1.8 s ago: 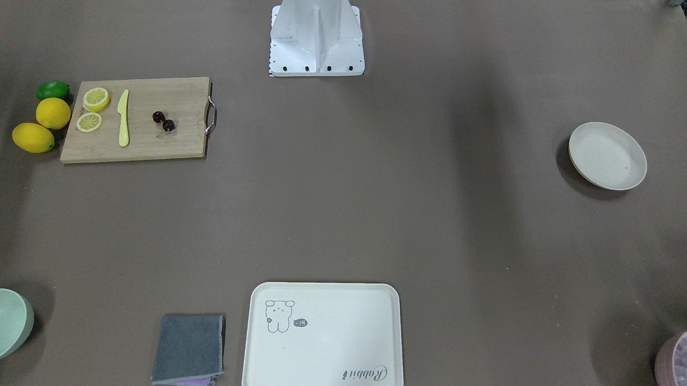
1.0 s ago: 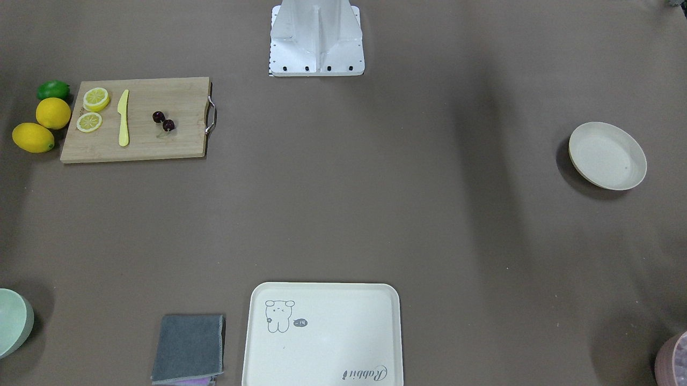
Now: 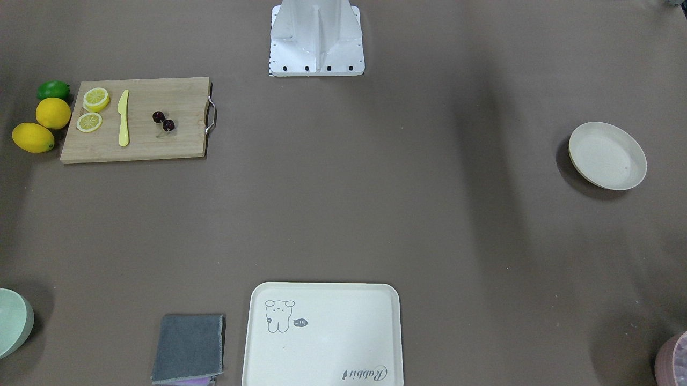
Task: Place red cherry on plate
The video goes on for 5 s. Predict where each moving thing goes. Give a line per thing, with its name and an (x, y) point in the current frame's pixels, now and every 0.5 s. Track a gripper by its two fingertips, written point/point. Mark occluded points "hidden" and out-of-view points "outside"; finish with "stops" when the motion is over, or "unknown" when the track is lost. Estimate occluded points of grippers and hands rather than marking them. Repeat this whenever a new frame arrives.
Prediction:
round cream plate: (608, 157) (608, 157) (608, 157) (608, 157) (608, 157) (608, 157) (608, 157) (608, 157) (604, 157) (599, 158) (563, 167)
robot's left gripper: outside outside outside outside outside/(680, 132) (674, 153)/(644, 143) (656, 153)/(627, 143) (654, 151)/(626, 143) (643, 150)/(629, 146) (635, 151)/(634, 150) (624, 176)/(623, 176)

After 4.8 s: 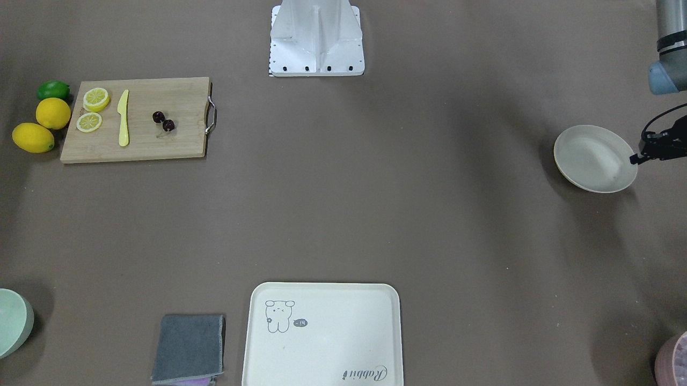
round cream plate: (596, 159) (519, 179) (441, 199) (385, 205) (353, 194) (321, 183) stops
robot's left gripper: (632, 162)/(631, 162) (605, 195)/(604, 195) (492, 213)/(491, 212) (396, 203)/(394, 203) (354, 183)/(353, 183) (360, 185)/(358, 184) (369, 184)/(363, 183) (396, 184)/(363, 175) (418, 199)/(382, 190) (442, 211)/(405, 198) (459, 217)/(422, 205)
robot's right gripper: outside outside outside outside outside (6, 147)/outside (52, 150)/(7, 156) (96, 147)/(52, 152) (159, 136)/(117, 141) (176, 126)/(138, 132) (176, 121)/(140, 128)

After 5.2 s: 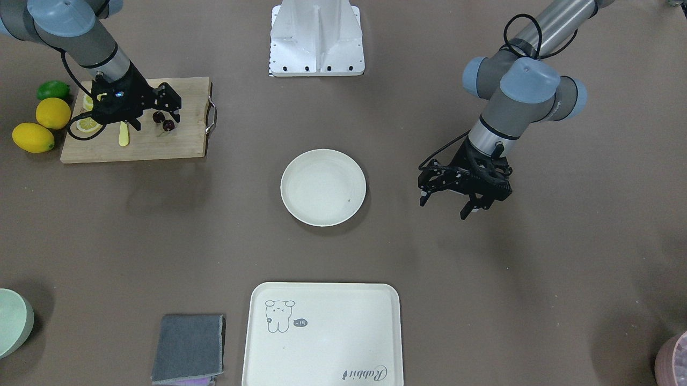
pair of dark red cherries: (163, 122) (163, 122) (163, 122) hidden hidden hidden hidden (319, 191) (323, 186) stops
robot's left gripper: (462, 217)/(425, 205) (462, 217)/(425, 205) (463, 217)/(426, 205) (462, 216)/(424, 203) (470, 218)/(433, 205) (498, 225)/(459, 212) (514, 230)/(474, 218) (526, 236)/(485, 223) (528, 236)/(487, 223) (544, 235)/(503, 224) (639, 235)/(592, 222)
robot's right gripper: (179, 123)/(143, 130) (182, 124)/(148, 131) (176, 128)/(159, 132) (167, 131)/(157, 133) (194, 140)/(184, 141) (257, 164)/(246, 165) (308, 201)/(298, 202) (327, 197)/(318, 197) (338, 191)/(313, 190) (310, 176)/(270, 171) (170, 167)/(126, 163)

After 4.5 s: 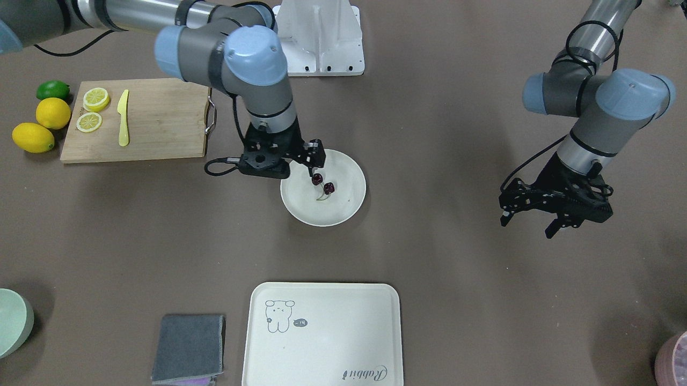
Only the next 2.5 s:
robot's left gripper: (544, 235)/(503, 224) (640, 235)/(593, 222) outside outside outside outside
robot's right gripper: (309, 175)/(269, 170) (169, 167)/(125, 163) outside outside outside outside

